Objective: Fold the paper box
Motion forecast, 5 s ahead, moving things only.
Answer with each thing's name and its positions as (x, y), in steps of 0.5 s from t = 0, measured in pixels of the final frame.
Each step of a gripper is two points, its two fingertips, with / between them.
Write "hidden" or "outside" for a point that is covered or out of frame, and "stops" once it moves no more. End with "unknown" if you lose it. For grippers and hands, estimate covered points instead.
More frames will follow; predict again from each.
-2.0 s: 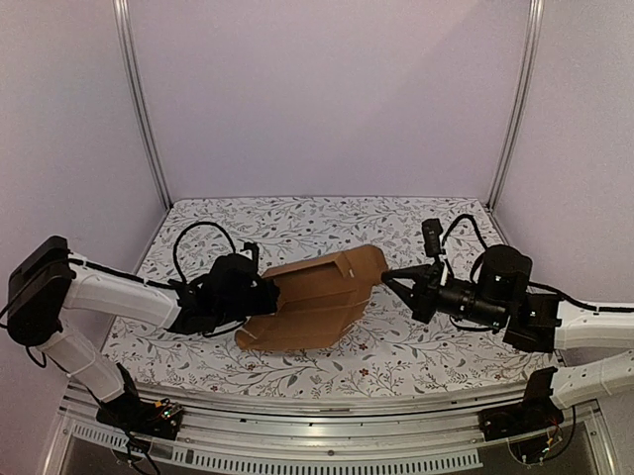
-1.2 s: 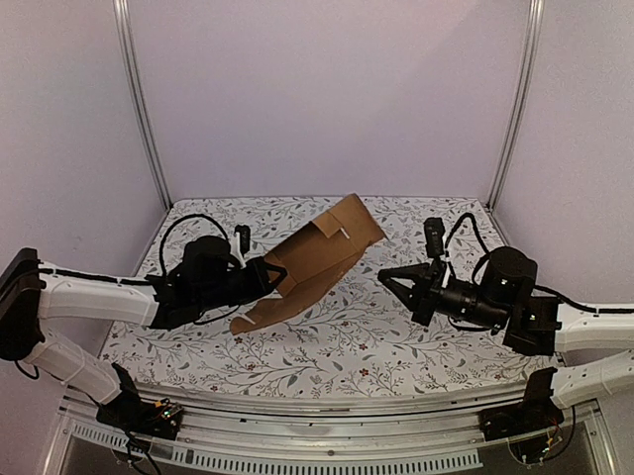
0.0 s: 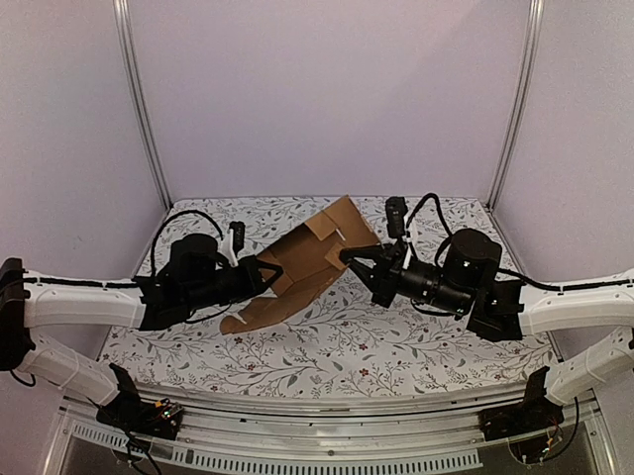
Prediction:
brown cardboard box: (302, 265) (298, 276) (294, 284) (290, 289) (286, 293) (280, 298) (275, 302) (269, 304) (264, 312) (263, 311) (261, 307)
robot's left gripper: (279, 270)/(280, 270) (273, 269)/(273, 269) (270, 268)/(271, 267) (269, 260)/(270, 260) (260, 260)/(261, 260) (253, 262)/(254, 262) (249, 262)/(250, 262) (246, 261)/(247, 261) (242, 269)/(243, 269) (240, 266)/(241, 266) (235, 264)/(236, 264)
robot's right gripper: (341, 255)/(341, 255) (339, 274)/(340, 274) (342, 286)/(343, 286) (367, 288)/(368, 286) (390, 294)/(392, 291) (386, 286)/(386, 285) (370, 277)/(370, 277) (342, 287)/(342, 287) (331, 291)/(333, 288) (357, 304)/(362, 290) (341, 320)/(350, 299)

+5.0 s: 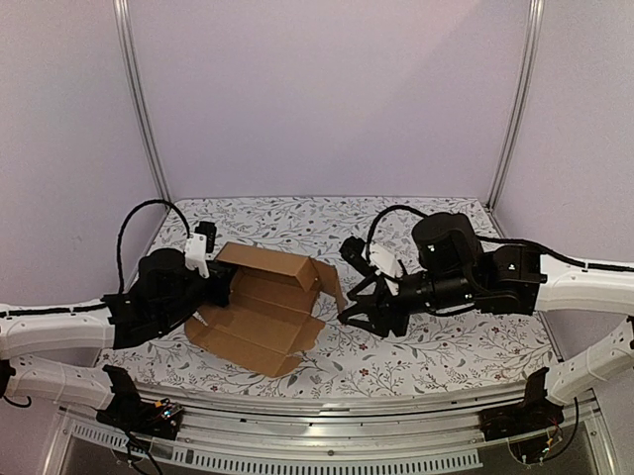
robot's left gripper: (235, 264)/(236, 264) (227, 261)/(228, 261) (224, 259)/(225, 259) (224, 261)/(225, 262) (221, 263)/(222, 263) (219, 263)/(220, 263) (220, 265)/(221, 265) (223, 269)/(224, 269) (232, 272)/(233, 272) stops
robot's right gripper: (339, 321)/(348, 299) (318, 321)/(333, 301) (312, 312)/(329, 293) (312, 311)/(331, 292) (312, 310)/(332, 290) (309, 302)/(330, 283) (304, 313)/(326, 292) (315, 325)/(336, 304) (320, 320)/(342, 299) (345, 321)/(364, 292) (360, 303)/(369, 274)

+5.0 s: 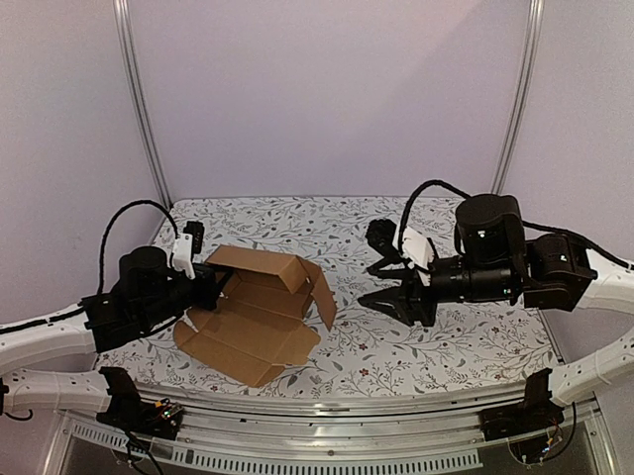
brown cardboard box: (254, 313) (253, 314) (250, 312) (246, 308) (243, 302) (243, 295) (244, 293) (244, 293) (249, 295) (256, 301) (281, 319)
robot's left gripper: (229, 268)/(230, 269) (230, 269)/(231, 269) (228, 268)/(229, 268) (215, 263)/(216, 263) (210, 268)/(211, 268) (207, 268)/(209, 267) (204, 268)/(205, 268) (201, 270)/(202, 270) (201, 275)/(210, 273) (201, 278)/(227, 274) (207, 288)/(234, 288)
robot's right gripper: (359, 302)/(368, 274) (330, 318)/(335, 294) (310, 313)/(315, 290) (293, 293)/(303, 272) (280, 282)/(295, 262) (272, 278)/(291, 260) (271, 265)/(288, 252) (276, 257)/(285, 251) (281, 250)/(283, 250) (285, 252)/(286, 252) (314, 273)/(315, 272)

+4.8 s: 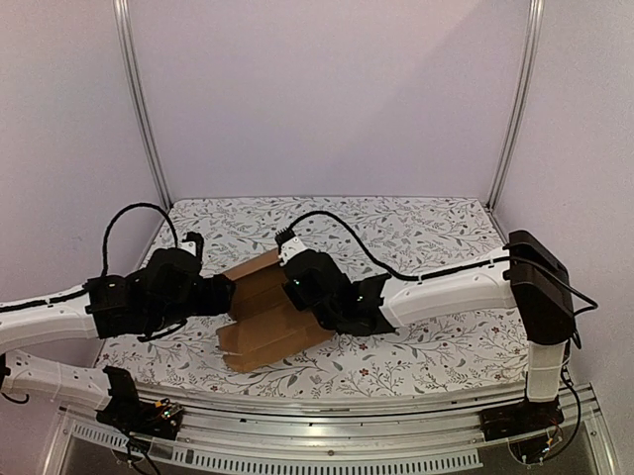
brown cardboard box: (271, 312) (300, 335) (287, 353) (287, 359) (287, 365) (287, 368) (286, 367) stops
robot's left gripper: (207, 287)/(234, 286) (202, 276)/(230, 278) (230, 280)/(255, 285) (259, 292)/(267, 293) (278, 303)/(278, 303) (282, 305)/(282, 305) (282, 305)/(282, 305) (283, 307)/(283, 307) (284, 308)/(284, 308) (284, 308)/(284, 308) (276, 308)/(276, 308)
robot's right gripper: (301, 264)/(302, 263) (310, 288)/(311, 287) (283, 303)/(284, 302) (283, 317)/(283, 316) (284, 319)/(284, 318) (288, 321)/(293, 315) (286, 317)/(290, 313) (285, 316)/(289, 312) (286, 315)/(287, 314) (283, 318)/(291, 311) (293, 330)/(311, 312)

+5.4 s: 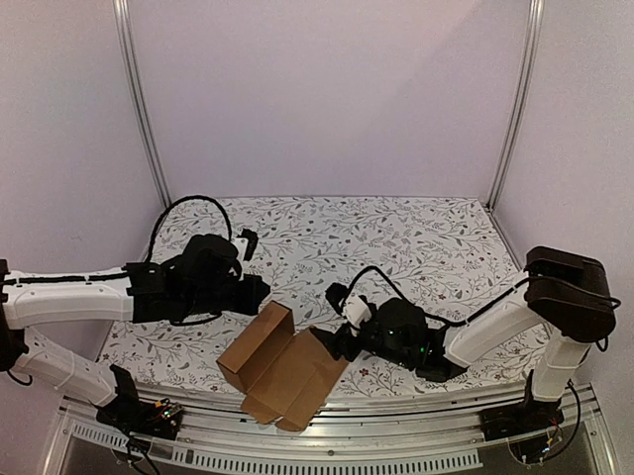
brown cardboard box: (282, 366) (282, 366) (282, 366) (282, 366) (282, 366) (281, 366) (278, 359) (283, 336) (322, 296) (363, 280) (375, 283)
robot's left gripper: (266, 289)/(269, 290) (245, 275)/(260, 278) (236, 283)/(264, 289) (235, 291)/(268, 300) (237, 296)/(270, 305) (241, 301)/(274, 311) (242, 299)/(275, 308) (227, 282)/(262, 292) (207, 262)/(242, 273) (202, 260)/(237, 270) (199, 259)/(234, 268)
robot's right gripper: (311, 330)/(334, 304) (332, 337)/(363, 309) (342, 357)/(373, 344) (342, 357)/(366, 354) (337, 356)/(354, 355) (337, 353)/(345, 352) (340, 351)/(340, 351) (339, 314)/(340, 314) (366, 275)/(367, 275) (390, 241)/(390, 240) (385, 242)/(385, 242)

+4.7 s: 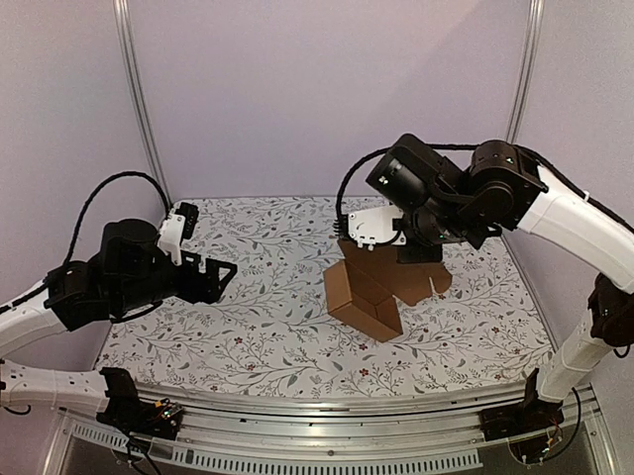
brown cardboard box: (381, 285) (369, 281) (366, 292) stops
robot's left gripper: (200, 258)/(235, 268) (199, 258)/(234, 268) (198, 259)/(233, 269) (206, 264)/(241, 275) (249, 277)/(281, 294) (287, 288)/(312, 314) (314, 278)/(328, 296) (316, 282)/(324, 293) (311, 291)/(317, 298) (313, 287)/(316, 291) (313, 288)/(313, 288)
robot's right gripper: (396, 231)/(395, 231) (370, 250)/(369, 250) (352, 269)/(348, 254) (358, 275)/(350, 245) (405, 248)/(419, 206) (419, 272)/(447, 232) (420, 279)/(447, 239) (423, 282)/(450, 242) (419, 284)/(446, 244) stops

